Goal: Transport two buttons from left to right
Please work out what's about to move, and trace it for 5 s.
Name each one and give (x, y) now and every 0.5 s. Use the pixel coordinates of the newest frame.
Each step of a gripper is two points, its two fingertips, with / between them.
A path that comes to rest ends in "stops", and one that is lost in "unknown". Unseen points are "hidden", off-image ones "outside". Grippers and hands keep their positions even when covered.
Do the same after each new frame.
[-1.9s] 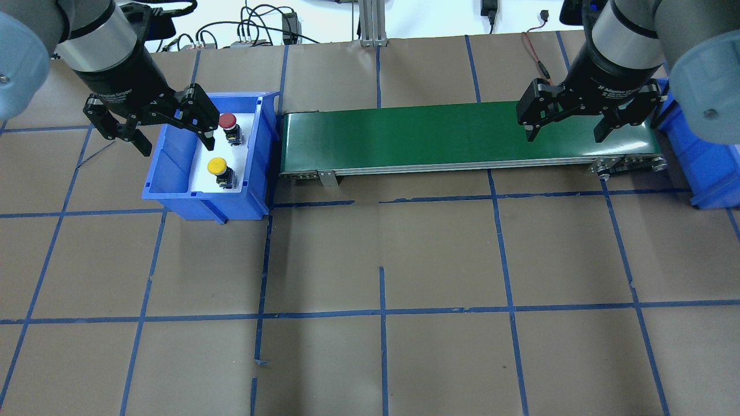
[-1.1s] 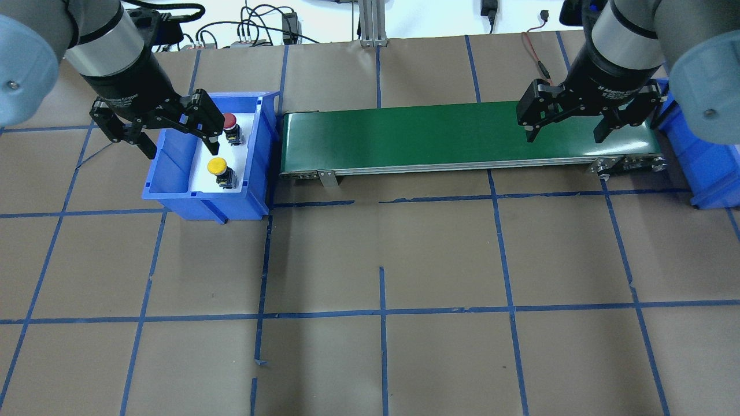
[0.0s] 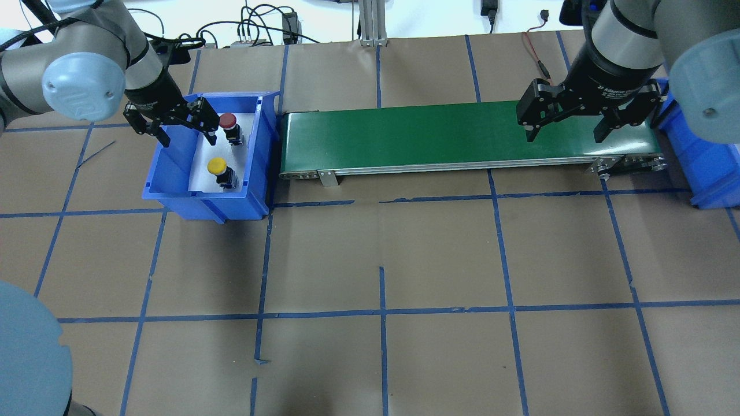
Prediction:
yellow push button: (221, 172) (221, 172) (220, 172) (220, 171) (225, 158) (241, 127) (261, 113) (284, 119) (302, 123) stops
robot's left gripper: (166, 142)/(210, 140) (189, 153)/(229, 148) (200, 168)/(239, 162) (212, 172)/(233, 169) (204, 162)/(220, 160) (199, 127)/(216, 124) (263, 107)/(280, 103) (292, 117)/(308, 113) (295, 123)/(311, 120) (296, 121)/(313, 119) (281, 106)/(321, 98)

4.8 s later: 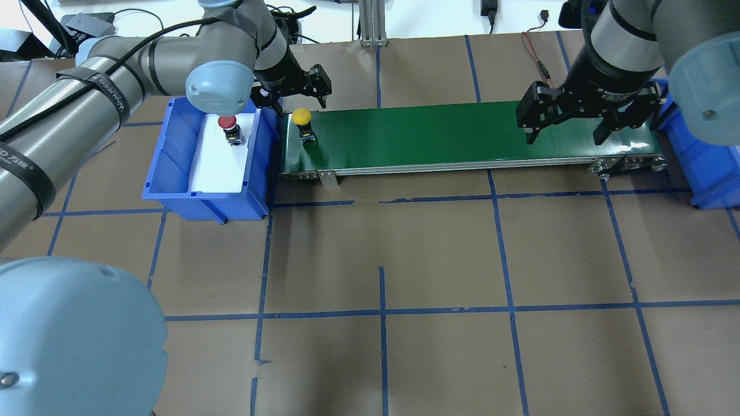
yellow push button: (304, 125) (310, 125) (316, 125) (321, 125) (329, 125) (333, 125) (340, 124) (348, 124) (355, 124) (362, 124) (368, 123)
red push button: (230, 128) (230, 128) (230, 128) (230, 128) (230, 128) (230, 128) (230, 128) (222, 123) (219, 113) (239, 95) (271, 109)
robot's left gripper: (286, 115)/(320, 109) (260, 84)/(302, 78) (207, 77)/(250, 74) (192, 110)/(233, 107) (199, 133)/(238, 127) (205, 125)/(241, 121) (212, 128)/(239, 124) (218, 129)/(233, 126) (204, 112)/(220, 110) (231, 96)/(248, 93) (280, 109)/(296, 107)

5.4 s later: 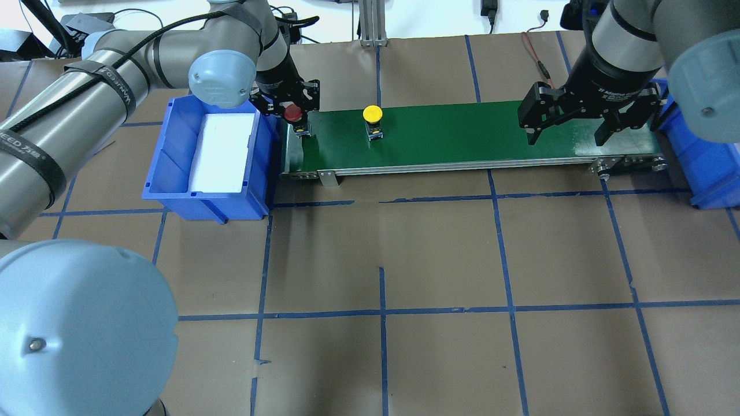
yellow push button: (373, 122) (380, 122) (386, 122) (392, 122) (399, 121) (406, 121) (412, 121) (418, 121) (424, 120) (429, 120) (437, 120)
red push button: (297, 120) (309, 127) (328, 127) (335, 127) (341, 127) (347, 127) (353, 126) (360, 126) (366, 126) (370, 126) (378, 125)
robot's left gripper: (290, 120)/(305, 118) (294, 130)/(315, 127) (281, 114)/(322, 107) (247, 103)/(293, 98) (152, 123)/(209, 116) (157, 146)/(217, 141) (173, 144)/(231, 141) (159, 153)/(217, 148) (166, 153)/(223, 149) (172, 148)/(230, 145) (177, 149)/(236, 147)
robot's right gripper: (533, 140)/(595, 141) (535, 140)/(597, 141) (534, 140)/(596, 141) (533, 140)/(595, 141) (532, 141)/(594, 142) (533, 141)/(595, 142) (534, 141)/(595, 142) (532, 143)/(593, 144) (534, 143)/(596, 144) (526, 143)/(584, 144) (534, 110)/(584, 110)

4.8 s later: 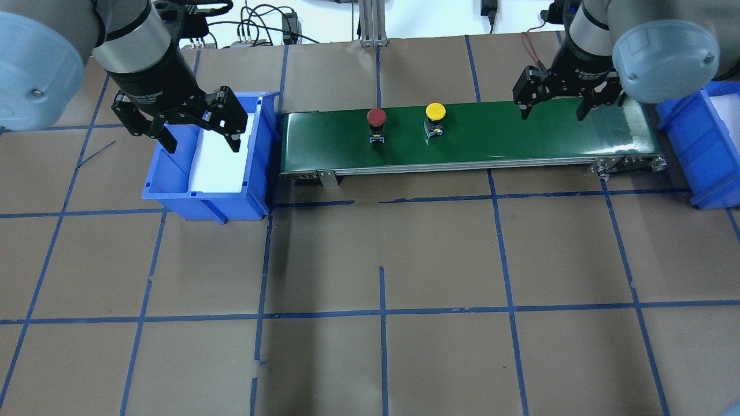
yellow push button: (435, 120) (441, 119) (448, 119) (451, 119) (458, 119) (464, 119) (470, 118) (478, 118) (485, 118) (489, 117) (496, 117)
red push button: (376, 125) (383, 125) (389, 125) (393, 125) (400, 124) (406, 124) (412, 124) (420, 123) (427, 122) (431, 122) (438, 122)
robot's left gripper: (177, 148)/(235, 147) (170, 145)/(228, 143) (160, 144)/(219, 141) stops
robot's right gripper: (524, 119)/(576, 119) (555, 107)/(600, 103) (572, 119)/(604, 100) (582, 122)/(595, 91) (586, 123)/(586, 88) (587, 121)/(580, 85) stops

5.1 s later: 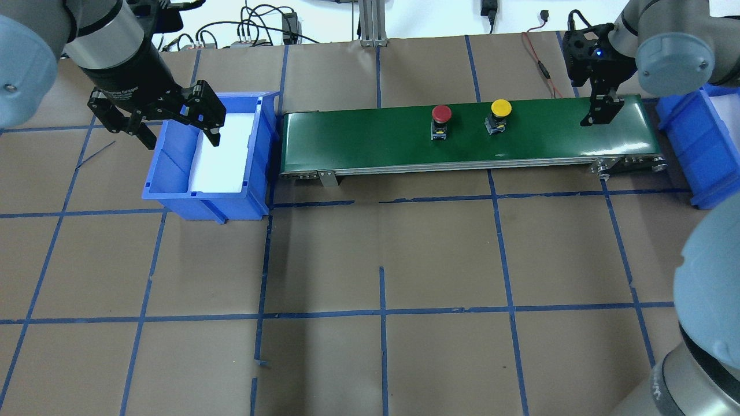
yellow push button: (498, 117) (504, 116) (510, 116) (515, 116) (521, 116) (526, 116) (532, 115) (538, 114) (545, 114) (552, 113) (556, 113)
red push button: (441, 122) (446, 122) (452, 122) (458, 121) (463, 121) (468, 121) (474, 121) (480, 120) (487, 120) (493, 119) (498, 119)
robot's right gripper: (586, 123)/(578, 87) (586, 125)/(576, 89) (585, 123)/(573, 87) (584, 123)/(572, 87) (582, 126)/(570, 90) (580, 129)/(569, 94) (579, 136)/(567, 101) (579, 134)/(567, 99) (587, 137)/(575, 102) (577, 131)/(570, 96) (575, 131)/(569, 96)

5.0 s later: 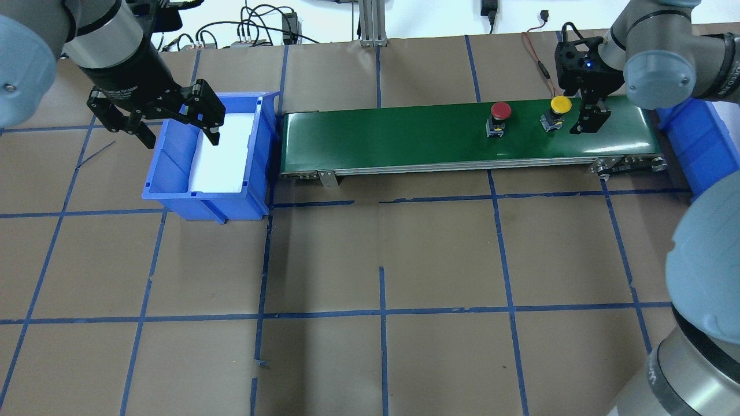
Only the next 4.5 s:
yellow push button: (556, 113) (561, 113) (568, 112) (573, 112) (590, 98) (680, 70) hidden hidden hidden hidden
red push button: (498, 119) (504, 119) (511, 118) (516, 118) (522, 118) (528, 117) (533, 117) (539, 116) (544, 116) (550, 116)
robot's right gripper: (575, 131)/(569, 96) (575, 131)/(569, 96) (574, 132)/(567, 97) (574, 131)/(567, 99) (582, 120)/(578, 103) (664, 82)/(661, 63) outside outside outside outside

